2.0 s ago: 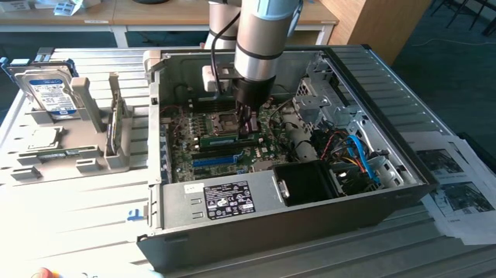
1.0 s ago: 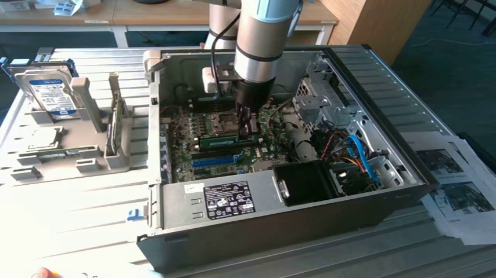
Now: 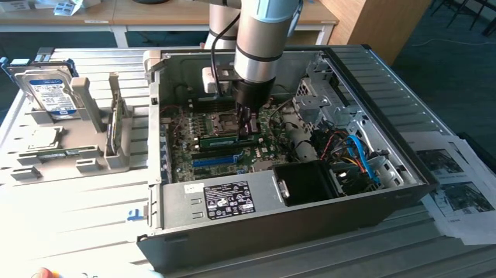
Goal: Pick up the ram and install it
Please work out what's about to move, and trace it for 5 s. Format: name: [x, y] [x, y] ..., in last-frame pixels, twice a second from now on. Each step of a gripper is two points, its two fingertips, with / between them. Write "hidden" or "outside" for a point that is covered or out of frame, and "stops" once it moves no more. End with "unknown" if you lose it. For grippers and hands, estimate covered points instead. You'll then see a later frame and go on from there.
gripper: [260, 157]/[260, 158] [260, 157]/[260, 158] [260, 155]/[260, 160] [260, 155]/[260, 161] [260, 155]/[260, 160] [260, 153]/[261, 158] [261, 150]/[261, 156] [261, 147]/[262, 153] [262, 144]/[262, 150] [262, 142]/[262, 147] [263, 139]/[263, 145]

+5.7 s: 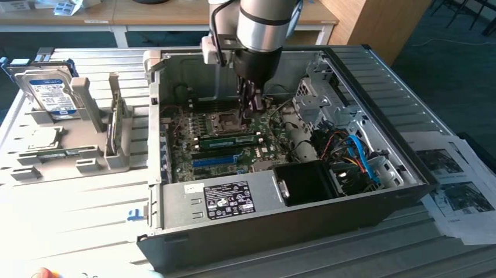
gripper: [263, 136]/[263, 141] [263, 133]/[264, 139] [264, 131]/[264, 136] [264, 131]/[264, 136] [264, 130]/[264, 135] [264, 129]/[264, 134] stops

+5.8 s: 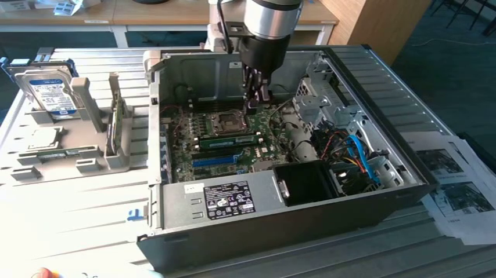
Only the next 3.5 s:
gripper: [270, 131]/[270, 132] [275, 132]/[275, 132] [279, 132]/[279, 132] stops

